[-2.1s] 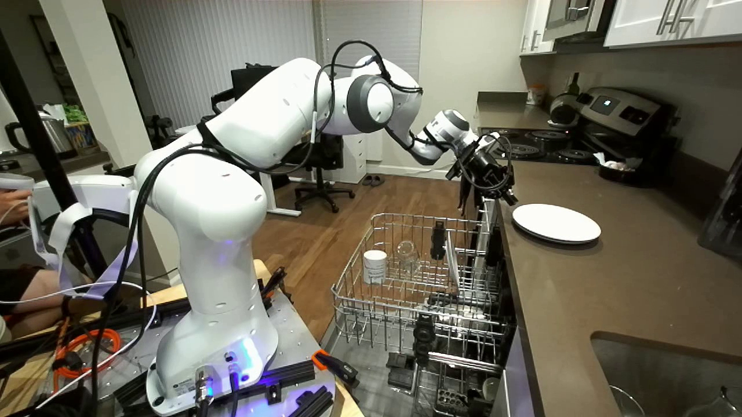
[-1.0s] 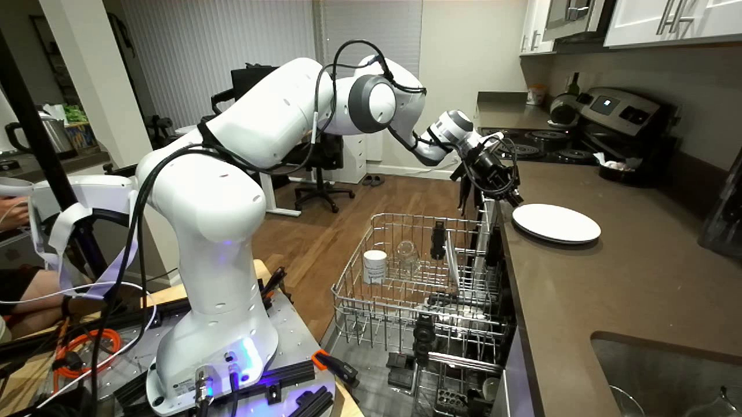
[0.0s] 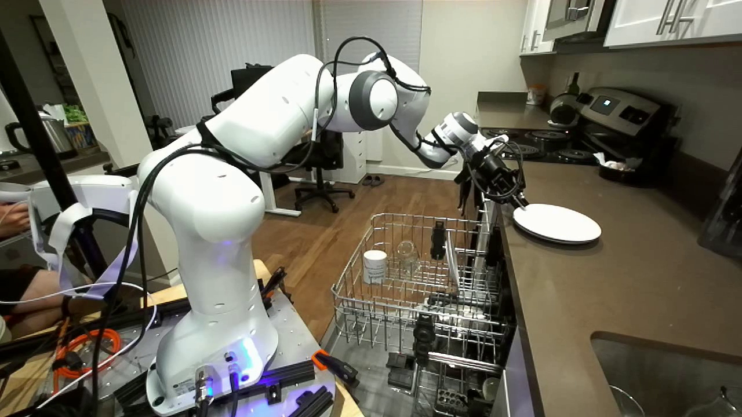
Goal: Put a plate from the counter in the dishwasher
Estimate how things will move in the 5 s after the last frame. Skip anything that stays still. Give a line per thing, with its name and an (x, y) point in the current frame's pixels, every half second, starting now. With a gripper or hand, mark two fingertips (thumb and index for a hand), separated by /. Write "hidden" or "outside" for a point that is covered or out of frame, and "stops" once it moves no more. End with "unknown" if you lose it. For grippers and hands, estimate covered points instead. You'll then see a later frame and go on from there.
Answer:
human hand: (24, 205)/(29, 214) (24, 204)/(29, 213) (24, 202)/(29, 212) (24, 198)/(29, 209) (24, 193)/(29, 205) (25, 189)/(29, 201) (24, 198)/(29, 209) (24, 200)/(29, 211) (24, 202)/(29, 212) (24, 205)/(29, 214) (20, 194)/(24, 206)

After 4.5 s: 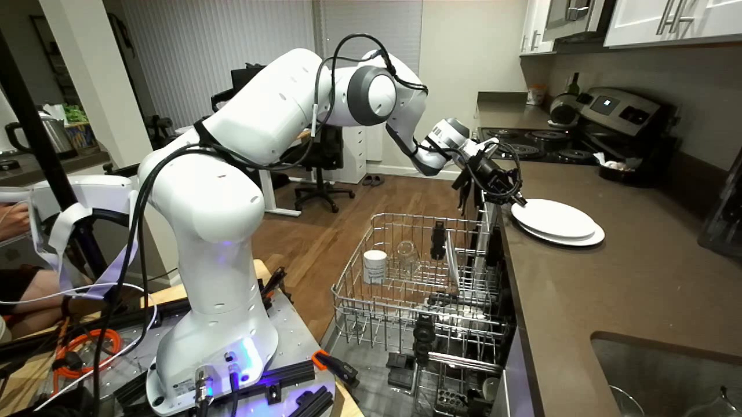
white plate: (553, 218) (547, 215) (541, 212) (534, 207) (526, 197) (516, 193) (508, 198) (495, 199) (486, 200) (481, 201) (477, 203)
human hand: (24, 205)/(29, 214) (20, 194)/(24, 205) (15, 182)/(19, 196) (9, 173)/(12, 188) (3, 167)/(4, 182) (10, 154)/(10, 170) outside outside outside outside outside
gripper: (526, 204)/(522, 208) (526, 205)/(525, 207) (517, 200)/(516, 202) (506, 193)/(504, 195) (497, 185)/(496, 187) (489, 180)/(488, 182) (483, 187)/(482, 189) (470, 186)/(469, 188) (460, 188)/(458, 190) stops

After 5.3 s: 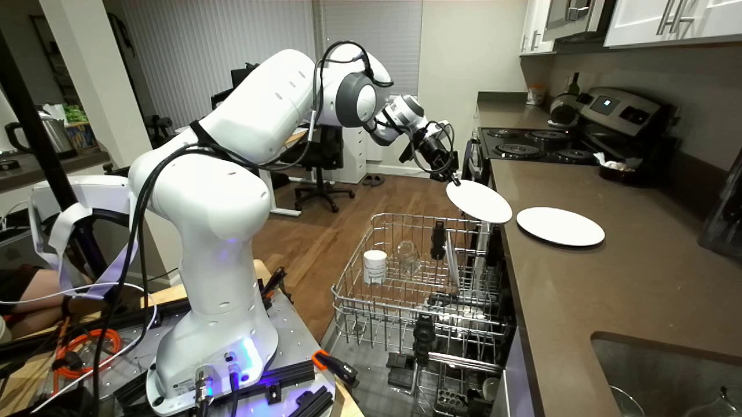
white plate: (479, 202) (477, 202) (471, 201) (461, 200) (456, 205) (455, 211) (452, 214) (448, 216) (443, 217) (440, 218) (437, 219)
gripper: (459, 185)/(458, 186) (460, 187)/(458, 189) (451, 186)/(450, 187) (441, 182)/(439, 184) (439, 187)/(438, 188) (442, 192)/(440, 193) (439, 191)/(437, 191) (436, 195)/(434, 195) (433, 196)/(431, 196) stops

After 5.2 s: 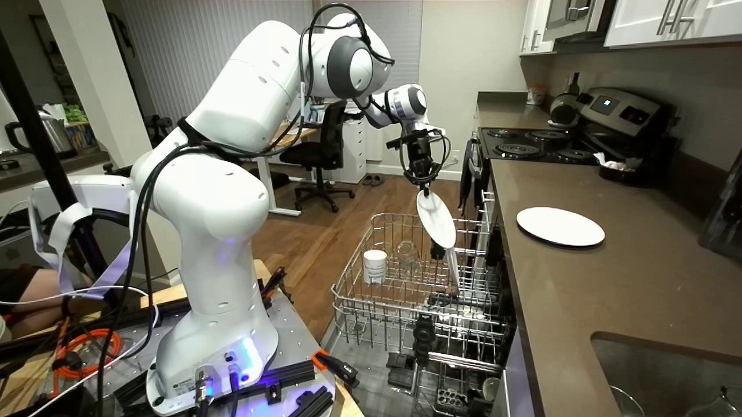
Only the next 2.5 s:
white plate: (436, 219) (431, 212) (434, 210) (434, 224) (435, 252) (438, 257)

